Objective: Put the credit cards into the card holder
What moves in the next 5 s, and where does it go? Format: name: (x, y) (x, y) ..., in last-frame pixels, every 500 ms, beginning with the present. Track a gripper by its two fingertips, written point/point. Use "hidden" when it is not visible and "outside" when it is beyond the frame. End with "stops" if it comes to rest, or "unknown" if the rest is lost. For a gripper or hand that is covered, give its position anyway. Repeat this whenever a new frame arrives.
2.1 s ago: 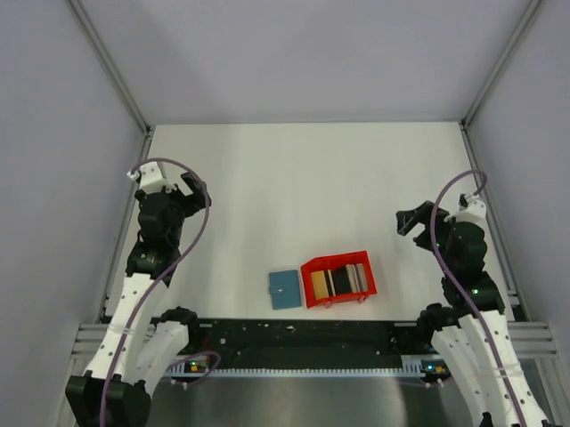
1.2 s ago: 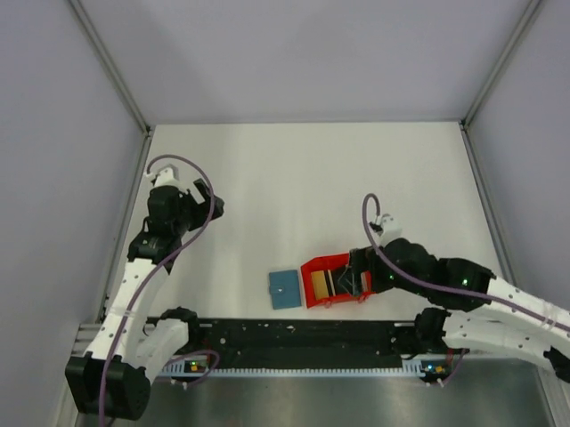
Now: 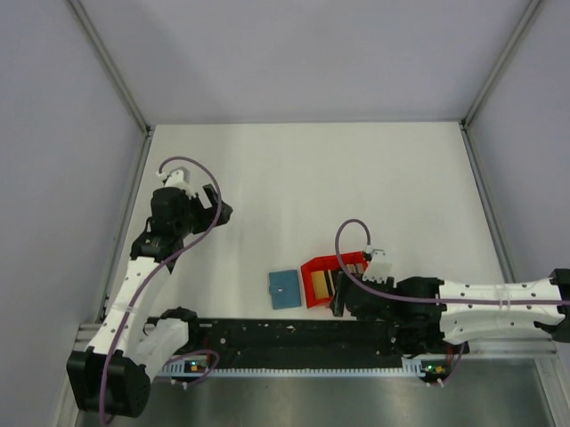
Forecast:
red plastic bin of cards: (338, 278) (338, 275) (346, 251) (353, 236) (356, 228) stops
robot's left gripper: (203, 217)/(230, 208) (210, 223)/(235, 215) (223, 237)/(247, 230) (242, 249)/(267, 245) (244, 249)/(269, 246) (232, 255)/(259, 249) (237, 259)/(262, 252) (249, 288)/(263, 284) (261, 294)/(272, 290) (278, 302)/(288, 299) (258, 257)/(279, 254)
robot's right gripper: (332, 303)/(362, 305) (321, 299)/(352, 303) (331, 267)/(362, 272) (349, 260)/(380, 259) (361, 254)/(392, 253) (337, 257)/(363, 257) (320, 292)/(343, 287) (289, 295)/(304, 293) (293, 294)/(306, 292) (302, 260)/(310, 258) (302, 273)/(316, 272)

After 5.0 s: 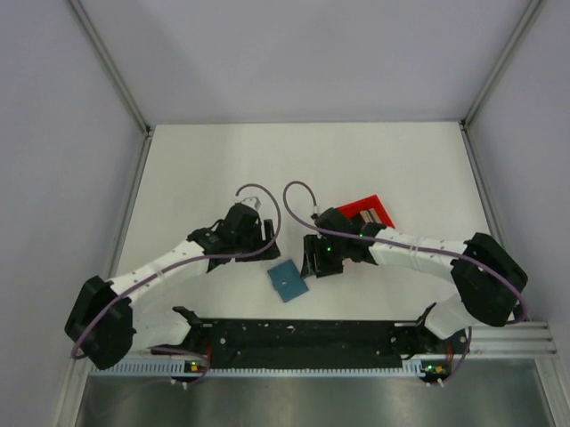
blue card holder: (288, 280) (289, 279) (291, 276) (288, 269) (287, 268) (286, 268) (287, 269) (289, 271) stops
robot's left gripper: (257, 256)/(279, 253) (267, 265)/(285, 264) (271, 276)/(282, 275) (274, 292)/(285, 290) (255, 273)/(279, 270) (259, 267)/(278, 264) (266, 269)/(280, 267) (273, 267)/(273, 267) stops
robot's right gripper: (302, 276)/(315, 276) (292, 294)/(307, 296) (294, 278)/(308, 281) (287, 250)/(301, 251) (299, 255)/(311, 254) (287, 260)/(296, 261) (285, 269)/(293, 271) (287, 275)/(291, 275) (284, 274)/(292, 276) (290, 272)/(300, 273) (288, 275)/(293, 275)

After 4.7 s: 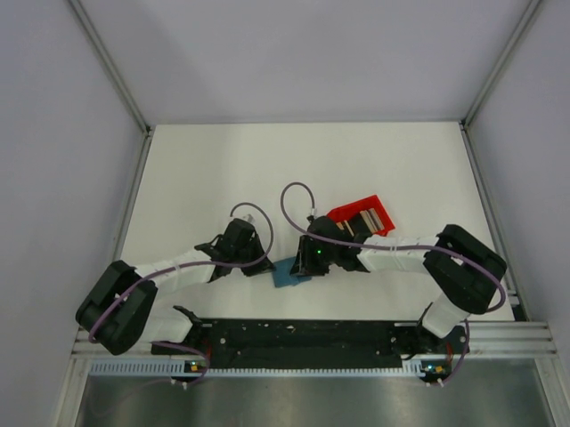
blue card holder: (291, 271) (289, 273) (285, 276) (280, 284) (283, 282) (283, 281) (283, 282) (281, 274) (282, 272) (283, 269) (284, 267)
robot's left gripper: (274, 268)/(274, 268) (272, 267)/(273, 267) (272, 266)/(272, 266) (272, 265)/(272, 265) (272, 266)/(272, 266) (272, 266)/(272, 266) (264, 273)/(271, 269) (247, 274)/(260, 268) (249, 260)/(264, 257) (268, 261)/(272, 260) (277, 268)/(278, 268)
robot's right gripper: (291, 273)/(297, 274) (288, 278)/(289, 278) (283, 282)/(283, 282) (275, 287)/(275, 287) (266, 290)/(267, 289) (272, 313)/(275, 309) (287, 297)/(293, 295) (287, 284)/(294, 282) (299, 260)/(306, 255) (283, 260)/(288, 258) (276, 256)/(281, 255)

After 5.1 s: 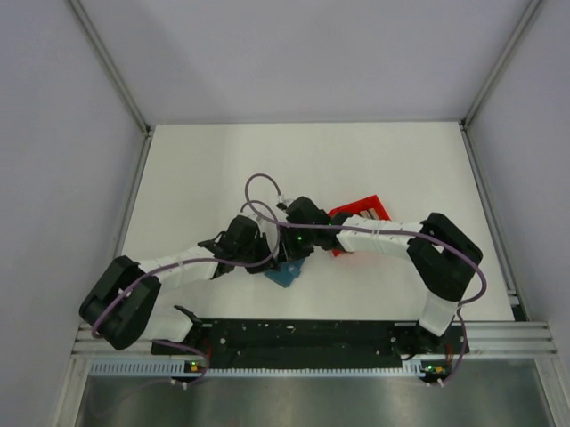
red plastic bin of cards: (357, 225) (357, 225) (357, 225) (357, 225) (357, 225) (357, 225) (357, 225) (357, 225) (357, 226) (358, 229) (361, 237)
robot's left gripper: (279, 268)/(279, 268) (279, 267)/(280, 267) (279, 267)/(280, 267) (279, 267)/(279, 267) (278, 266)/(278, 266) (275, 266)/(277, 265) (257, 256)/(276, 251) (250, 256)/(274, 250) (252, 254)/(277, 249) (259, 251)/(284, 246) (262, 252)/(286, 248)
robot's right gripper: (279, 261)/(283, 260) (292, 276)/(295, 275) (301, 278)/(303, 277) (304, 279)/(306, 278) (308, 280)/(309, 280) (310, 276)/(314, 275) (320, 236)/(328, 236) (348, 220)/(366, 221) (343, 223)/(360, 222) (335, 243)/(348, 241) (349, 245)/(365, 242)

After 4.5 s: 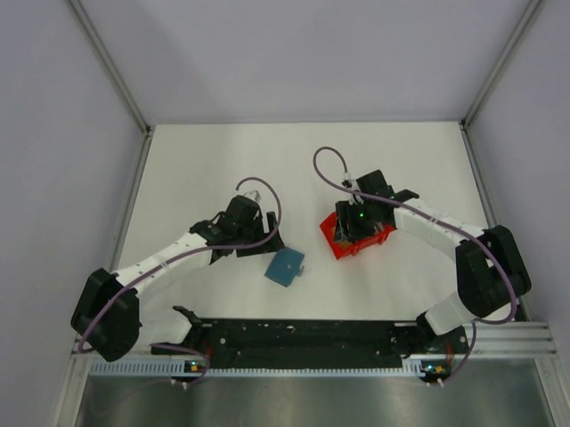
red plastic bin of cards: (358, 229) (361, 237) (364, 245) (359, 240) (353, 234) (348, 236) (343, 238) (339, 241) (343, 243) stops
robot's left gripper: (259, 251)/(284, 246) (262, 252)/(286, 248) (282, 249)/(306, 248) (284, 252)/(307, 251) (283, 254)/(307, 252) (285, 257)/(308, 256) (296, 254)/(319, 252) (308, 256)/(320, 254) (313, 255)/(321, 253) stops
robot's right gripper: (335, 241)/(348, 240) (348, 247)/(363, 244) (360, 236)/(377, 232) (366, 232)/(373, 230) (360, 228)/(364, 227) (357, 228)/(360, 228) (344, 233)/(349, 232) (334, 233)/(339, 233) (330, 236)/(337, 236) (329, 236)/(341, 236) (331, 239)/(335, 239)

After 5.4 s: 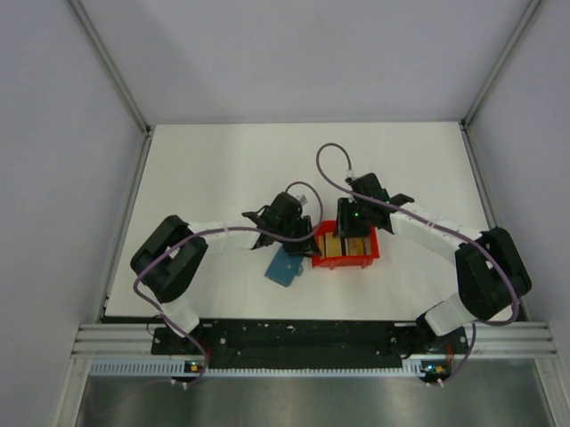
robot's left gripper: (313, 255)/(321, 253) (313, 257)/(321, 255) (315, 261)/(324, 259) (323, 263)/(335, 261) (316, 258)/(331, 256) (306, 251)/(321, 249) (307, 255)/(320, 253) (310, 255)/(322, 253) stops
robot's right gripper: (335, 235)/(344, 235) (347, 239)/(363, 239) (351, 241)/(362, 241) (347, 228)/(358, 226) (340, 224)/(354, 221) (333, 238)/(349, 233) (333, 241)/(349, 235) (336, 236)/(345, 233) (335, 237)/(348, 233) (336, 235)/(340, 234) (334, 236)/(344, 233)

